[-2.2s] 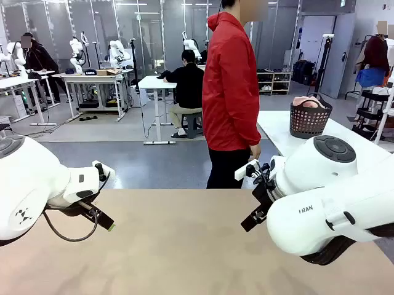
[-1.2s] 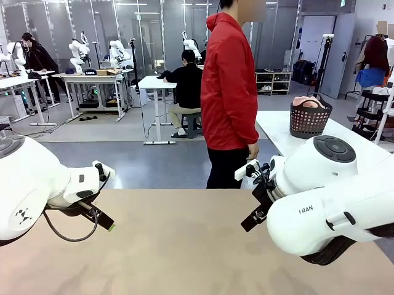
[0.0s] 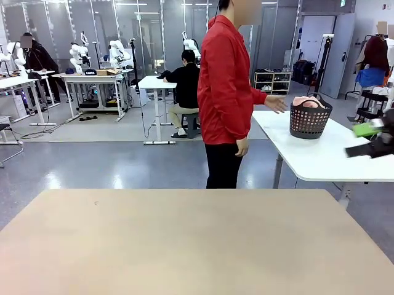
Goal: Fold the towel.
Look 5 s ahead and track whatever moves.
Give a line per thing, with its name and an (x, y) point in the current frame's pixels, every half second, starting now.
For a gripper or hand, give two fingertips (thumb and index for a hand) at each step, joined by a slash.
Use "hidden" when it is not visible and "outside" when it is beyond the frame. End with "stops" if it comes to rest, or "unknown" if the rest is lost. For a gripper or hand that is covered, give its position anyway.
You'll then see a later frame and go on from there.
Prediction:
black perforated basket: (310, 118) (310, 118) (310, 118) (298, 119) (284, 126) (283, 151) (282, 176) (282, 187) stops
pink towel: (308, 113) (308, 113) (308, 114) (297, 117) (285, 126) (283, 149) (281, 171) (280, 187) (282, 173) (247, 144) (183, 166)
hand on the left: (246, 152)/(241, 156) (244, 152)/(239, 157) (242, 152)/(237, 157) (221, 162)/(216, 167) (198, 171)/(194, 175) (219, 156)/(218, 161) (240, 141)/(242, 147) (271, 158)/(272, 168) (280, 154)/(280, 169) (234, 124)/(236, 139) (175, 144)/(175, 155)
hand on the right: (285, 96)/(288, 108) (292, 97)/(292, 107) (298, 98)/(297, 106) (286, 99)/(283, 106) (272, 104)/(269, 111) (282, 125)/(282, 129) (293, 146)/(296, 146) (297, 159)/(301, 155) (296, 158)/(301, 155) (299, 157)/(300, 155) (304, 161)/(299, 157)
robot's right gripper: (352, 156)/(360, 135) outside stops

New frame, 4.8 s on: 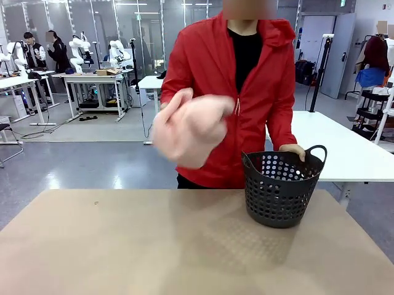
pink towel: (191, 128) (171, 222) (170, 216) (169, 207) (167, 195) (190, 200) (179, 198) (169, 188) (169, 173) (172, 176) (178, 176)
hand on the left: (175, 108)/(179, 120) (175, 199)/(169, 207) (170, 183)/(167, 192) (167, 168)/(164, 176) (165, 154)/(159, 160) (148, 170)/(150, 183) (122, 161)/(123, 169) (95, 142)/(98, 151) (86, 116)/(91, 126) (88, 119)/(94, 129) (96, 117)/(101, 128)
hand on the right: (303, 161)/(299, 157) (304, 162)/(299, 157) (293, 140)/(297, 136) (257, 142)/(263, 141) (204, 159)/(209, 163) (220, 117)/(214, 128) (216, 138)/(216, 145) (226, 139)/(222, 149) (244, 114)/(237, 123) (249, 116)/(242, 127) (258, 118)/(251, 128)

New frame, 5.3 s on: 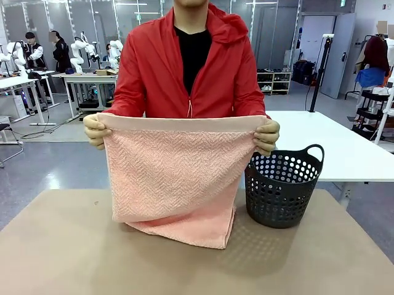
hand on the left: (100, 116)/(105, 127) (100, 117)/(105, 128) (98, 117)/(103, 128) (99, 117)/(104, 129) (99, 117)/(104, 129) (98, 117)/(103, 128) (98, 116)/(102, 127) (97, 114)/(101, 126) (97, 116)/(102, 128) (98, 128)/(102, 140) (100, 141)/(103, 152)
robot's left gripper: outside outside outside/(0, 108) outside/(8, 96) (55, 108)/(63, 75) (106, 122)/(117, 94) (118, 142)/(126, 118) (122, 140)/(125, 132) (124, 136)/(125, 134) stops
robot's right gripper: outside (355, 104)/(364, 121) (339, 108)/(347, 129) (331, 102)/(341, 124) (271, 72)/(283, 101) (250, 91)/(259, 117) (240, 116)/(247, 138) (237, 137)/(238, 143) (237, 138)/(237, 138) (237, 133)/(237, 134) (237, 134)/(237, 135)

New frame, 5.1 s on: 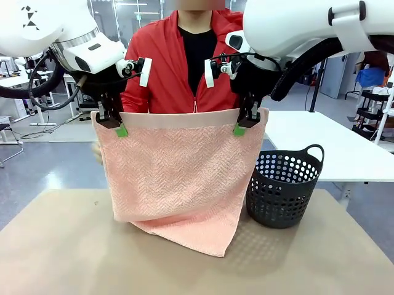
pink towel: (180, 176) (180, 176) (180, 175) (180, 175) (180, 167) (183, 159) (180, 168) (179, 172) (180, 173) (180, 173) (178, 168)
hand on the left: (100, 144)/(103, 155) outside outside outside (135, 105)/(130, 109) (130, 96)/(127, 103) (105, 107)/(92, 120) (96, 112)/(96, 126) (95, 114)/(106, 126) (97, 112)/(105, 123) (97, 106)/(102, 115)
hand on the right: outside outside outside outside (250, 109)/(254, 117) (259, 99)/(260, 109) (265, 111)/(275, 122) (265, 111)/(267, 121) (265, 110)/(258, 119) (265, 110)/(256, 119) (266, 103)/(254, 111)
robot's left gripper: (125, 135)/(125, 134) (125, 135)/(125, 134) (125, 135)/(125, 134) (125, 135)/(125, 134) (125, 135)/(125, 134) (125, 135)/(125, 134) (125, 135)/(125, 134) (125, 135)/(125, 134) (123, 140)/(126, 128) (122, 134)/(126, 117) (108, 104)/(112, 76)
robot's right gripper: (237, 134)/(237, 135) (237, 134)/(237, 135) (237, 134)/(237, 135) (237, 134)/(237, 135) (237, 134)/(237, 135) (237, 134)/(237, 135) (237, 134)/(237, 135) (237, 134)/(237, 135) (236, 132)/(237, 137) (241, 114)/(244, 134) (245, 80)/(248, 106)

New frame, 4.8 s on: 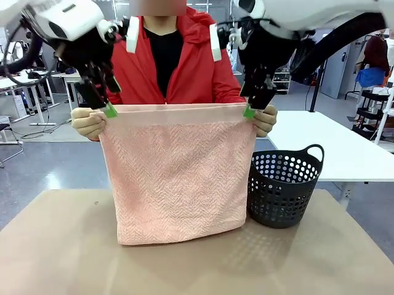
pink towel: (178, 171) (178, 164) (179, 163) (180, 164) (181, 165) (181, 165) (181, 166) (181, 166) (181, 166) (179, 166) (178, 161)
hand on the left: (96, 111)/(102, 119) (96, 101)/(102, 109) (92, 97)/(101, 103) (90, 95)/(101, 102) (92, 97)/(102, 104) (93, 97)/(103, 104) (94, 96)/(103, 104) (94, 97)/(103, 105) (98, 109)/(107, 118) (115, 167)/(126, 181) (121, 190)/(129, 203)
hand on the right: (265, 108)/(254, 115) (267, 98)/(253, 107) (267, 98)/(255, 106) (267, 98)/(258, 106) (267, 98)/(259, 106) (266, 98)/(258, 106) (263, 96)/(256, 104) (263, 96)/(255, 104) (259, 109)/(252, 118) (239, 169)/(233, 184) (237, 186)/(232, 197)
robot's left gripper: (112, 114)/(117, 88) (108, 99)/(112, 70) (117, 102)/(121, 74) (128, 115)/(132, 91) (128, 127)/(129, 122) stops
robot's right gripper: (244, 91)/(248, 115) (243, 76)/(246, 107) (239, 79)/(242, 108) (233, 92)/(236, 118) (235, 113)/(238, 129) (235, 116)/(237, 128) (235, 122)/(235, 123) stops

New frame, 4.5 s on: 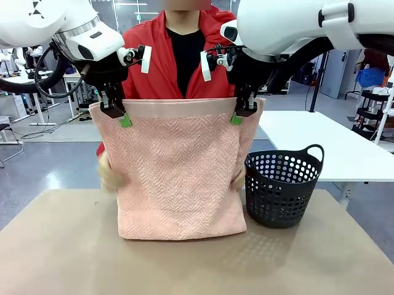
pink towel: (179, 166) (178, 161) (177, 154) (177, 145) (178, 137) (178, 130) (178, 132) (178, 137) stops
hand on the left: (115, 167)/(126, 181) (121, 190)/(129, 203) outside outside outside (106, 92)/(102, 101) (97, 96)/(84, 103) (93, 104)/(89, 110) (93, 105)/(101, 114) (93, 104)/(103, 112) (95, 102)/(103, 109)
hand on the right: (239, 169)/(233, 184) (237, 186)/(232, 197) outside outside outside (255, 89)/(259, 98) (260, 96)/(269, 107) (263, 102)/(263, 113) (262, 101)/(254, 111) (261, 101)/(251, 110) (261, 100)/(249, 107)
robot's left gripper: (129, 125)/(129, 124) (129, 125)/(129, 124) (129, 125)/(129, 124) (129, 125)/(129, 124) (129, 125)/(129, 124) (129, 125)/(129, 124) (129, 125)/(129, 124) (129, 125)/(129, 124) (129, 125)/(129, 124) (127, 130)/(130, 118) (116, 105)/(117, 90)
robot's right gripper: (234, 122)/(235, 123) (234, 122)/(235, 123) (234, 122)/(234, 123) (234, 122)/(234, 123) (234, 122)/(234, 123) (234, 122)/(234, 123) (234, 122)/(234, 123) (234, 122)/(234, 123) (234, 122)/(234, 123) (234, 117)/(236, 127) (248, 79)/(247, 95)

